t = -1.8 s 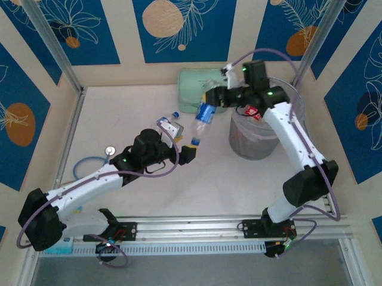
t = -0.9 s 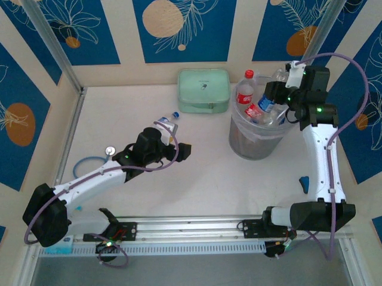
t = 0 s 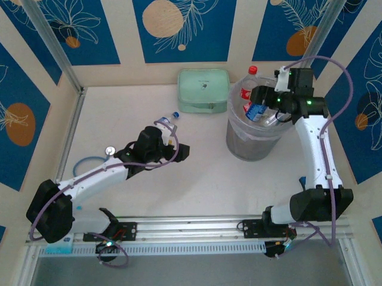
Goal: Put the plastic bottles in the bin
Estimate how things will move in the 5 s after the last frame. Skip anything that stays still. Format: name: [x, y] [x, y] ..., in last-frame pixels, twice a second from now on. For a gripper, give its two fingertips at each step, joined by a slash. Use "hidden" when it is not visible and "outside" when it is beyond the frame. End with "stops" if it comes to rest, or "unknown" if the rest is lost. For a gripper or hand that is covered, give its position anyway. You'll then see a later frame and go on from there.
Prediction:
small clear bottle with blue cap: [164, 123] [164, 123] [164, 123] [164, 122] [164, 122] [164, 122] [164, 122] [164, 119] [161, 117] [170, 119] [182, 120]
robot's left gripper: [171, 142]/[187, 147] [164, 133]/[181, 137] [158, 123]/[174, 128] [158, 124]/[174, 132] [151, 113]/[169, 119] [135, 123]/[149, 111] [151, 127]/[158, 111] [157, 125]/[165, 110] [158, 118]/[162, 112] [159, 115]/[164, 112] [176, 115]/[180, 117]
robot's right gripper: [254, 96]/[271, 99] [266, 82]/[278, 84] [263, 90]/[270, 91] [258, 89]/[276, 92] [261, 88]/[279, 91] [259, 93]/[277, 97] [257, 93]/[274, 96] [257, 93]/[274, 96] [257, 93]/[274, 96] [244, 94]/[259, 95] [206, 104]/[219, 102]

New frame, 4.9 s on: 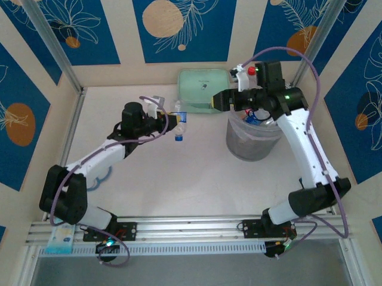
large clear bottle with blue label: [256, 117] [256, 117] [256, 118] [256, 119] [256, 121] [256, 121] [257, 121] [258, 122] [257, 122] [241, 122] [215, 124]
small clear bottle with blue cap: [180, 120] [187, 122] [201, 114] [233, 95] [254, 95] [248, 107] [247, 110] [247, 112] [243, 111] [226, 111] [199, 112]
gray bin with plastic liner: [261, 119] [261, 119] [261, 119] [261, 119] [261, 119] [261, 119] [261, 119] [261, 119] [259, 118] [243, 118] [217, 120]
cola bottle with red cap: [248, 91] [248, 91] [248, 91] [248, 91] [248, 91] [248, 91] [249, 90] [251, 89] [248, 89] [232, 89] [207, 91]
clear bottle with red label: [252, 107] hidden hidden [252, 109] [252, 110] [252, 110] [255, 108] [258, 106] [253, 108] [235, 110] [210, 111]
clear bottle with white label: [276, 116] [276, 116] [276, 116] [276, 115] [276, 115] [276, 115] [275, 116] [275, 115] [273, 115] [256, 114] [230, 116]
robot's left gripper: [174, 116]/[178, 117] [185, 118]/[188, 121] [183, 116]/[190, 123] [168, 119]/[182, 127] [166, 123]/[181, 129] [166, 124]/[180, 129] [166, 125]/[180, 130] [165, 126]/[180, 131] [165, 126]/[180, 131] [158, 128]/[175, 130] [122, 129]/[142, 126]
robot's right gripper: [212, 102]/[224, 100] [187, 111]/[201, 108] [190, 108]/[197, 107] [261, 69]/[272, 70] [258, 90]/[268, 93] [263, 74]/[283, 79] [245, 97]/[253, 98] [298, 80]/[322, 91] [285, 93]/[303, 104] [269, 93]/[282, 101] [223, 98]/[235, 104]

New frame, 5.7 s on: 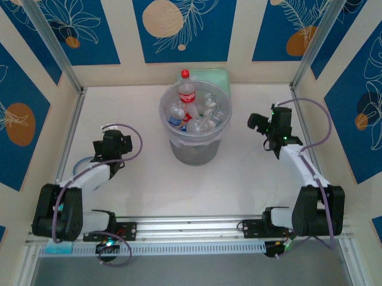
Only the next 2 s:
robot's left gripper: [101, 142]/[123, 138] [105, 137]/[126, 135] [110, 138]/[131, 138] stops
robot's right gripper: [255, 119]/[275, 125] [247, 132]/[267, 135] stops

